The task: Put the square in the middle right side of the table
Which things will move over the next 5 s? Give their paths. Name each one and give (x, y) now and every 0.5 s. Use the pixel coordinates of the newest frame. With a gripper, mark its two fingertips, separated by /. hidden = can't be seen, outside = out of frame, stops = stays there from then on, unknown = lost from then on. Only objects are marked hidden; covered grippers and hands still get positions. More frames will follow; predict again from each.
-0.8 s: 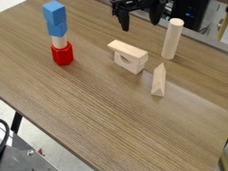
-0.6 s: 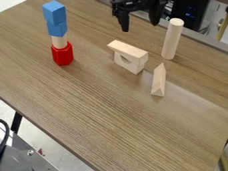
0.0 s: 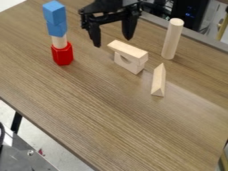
blue cube: (55, 13) (55, 13) (55, 13) (55, 13) (56, 14) (56, 14) (57, 12) (68, 12) (105, 23) (141, 34) (172, 55)
black robot gripper: (98, 47)/(128, 40) (85, 37)/(116, 31) (66, 32)/(96, 25) (54, 30)/(82, 22) (52, 29)/(78, 21) (54, 29)/(78, 20) (55, 26)/(78, 17) (63, 24)/(80, 19) (96, 34)/(115, 32) (129, 43)/(151, 46) (159, 62)/(181, 68)

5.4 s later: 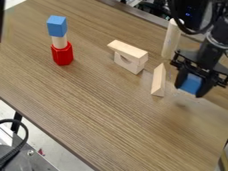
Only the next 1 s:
blue cube: (191, 84) (199, 96) (196, 102)
black robot gripper: (177, 88)/(198, 97) (185, 100)/(206, 110) (181, 106)/(202, 116)

